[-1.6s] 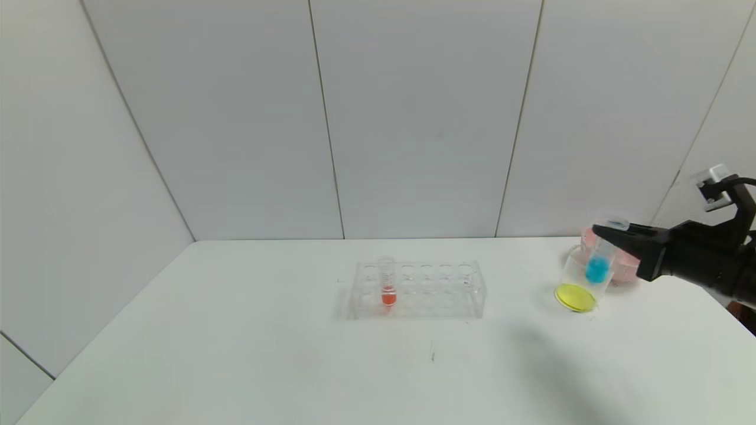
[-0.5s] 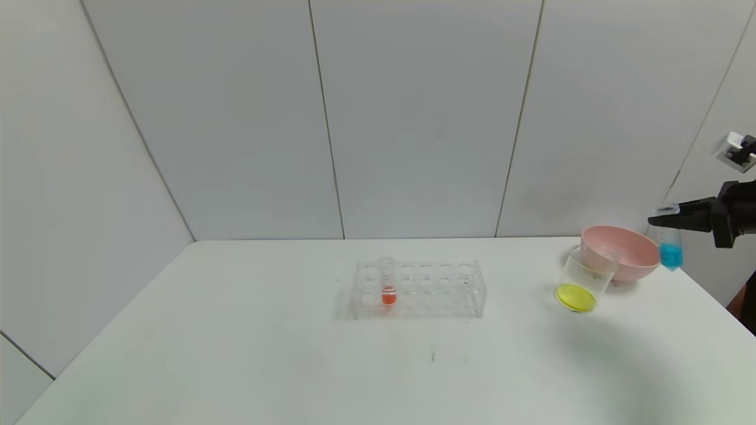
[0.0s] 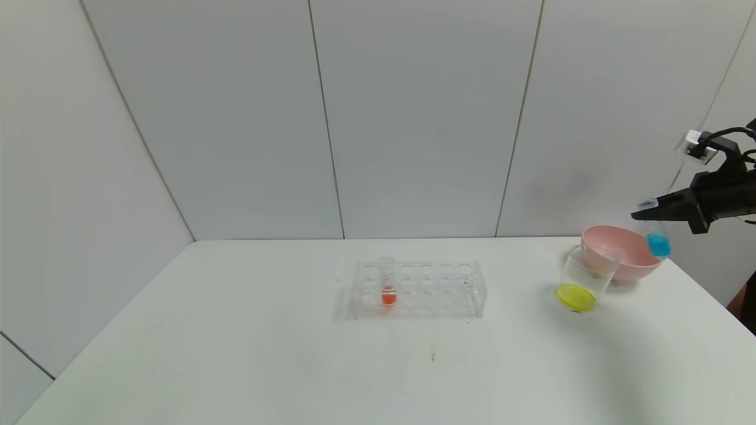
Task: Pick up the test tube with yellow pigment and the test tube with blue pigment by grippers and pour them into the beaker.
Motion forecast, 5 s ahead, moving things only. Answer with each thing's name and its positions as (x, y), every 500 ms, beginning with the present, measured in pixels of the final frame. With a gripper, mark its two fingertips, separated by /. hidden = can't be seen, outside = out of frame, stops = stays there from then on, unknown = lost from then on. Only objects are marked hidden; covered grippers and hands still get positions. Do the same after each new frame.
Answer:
clear test tube for blue pigment: (654, 231) (650, 238) (646, 244) (644, 248) (645, 251) (648, 251) (651, 248) (654, 245) (657, 240) (659, 235) (661, 229)
robot's right gripper: (638, 212)/(642, 205) (623, 222)/(627, 213) (623, 237)/(625, 227) (618, 241)/(620, 231) (618, 248)/(620, 237) (616, 253)/(616, 242) (618, 251)/(618, 239) (626, 249)/(625, 236) (626, 245)/(624, 233) (627, 242)/(625, 228) (632, 233)/(629, 220)

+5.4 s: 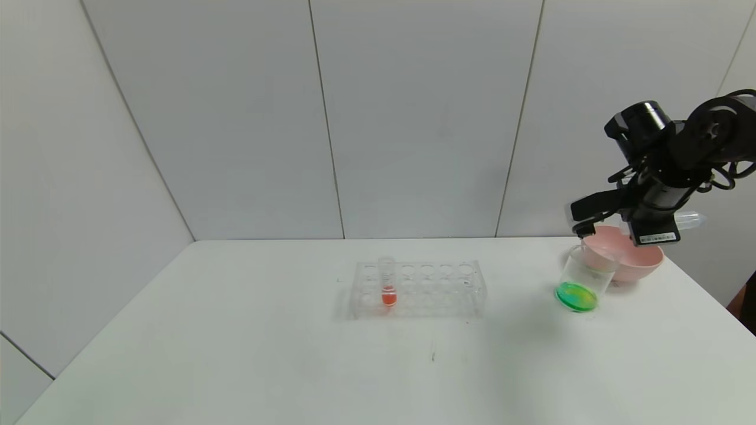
clear test tube for blue pigment: (663, 224) (613, 220) (576, 163) (599, 182) (621, 200) (624, 211) (614, 216) (610, 235) (610, 244) stops
robot's right gripper: (632, 233)/(628, 220) (585, 220)/(588, 208) (568, 138)/(578, 135) (593, 162)/(605, 159) (625, 182)/(637, 181) (634, 181)/(646, 181) (617, 190)/(629, 191) (608, 202)/(622, 204) (591, 195)/(624, 198) (551, 180)/(591, 183) (593, 163)/(647, 166)

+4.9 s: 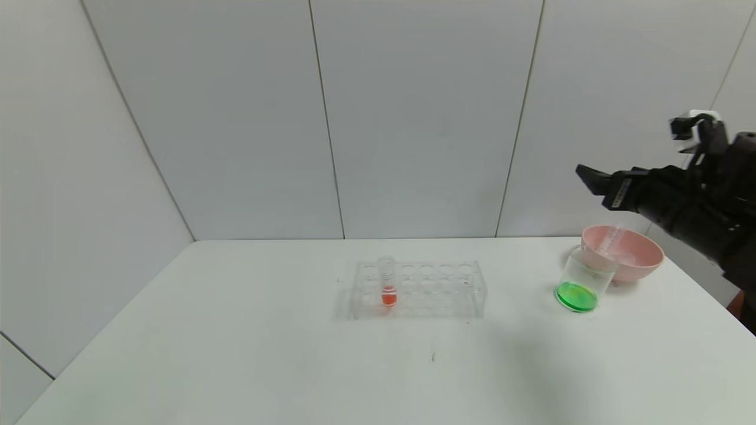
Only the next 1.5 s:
robot's right gripper: (580, 167)/(631, 169) (754, 134)/outside outside outside

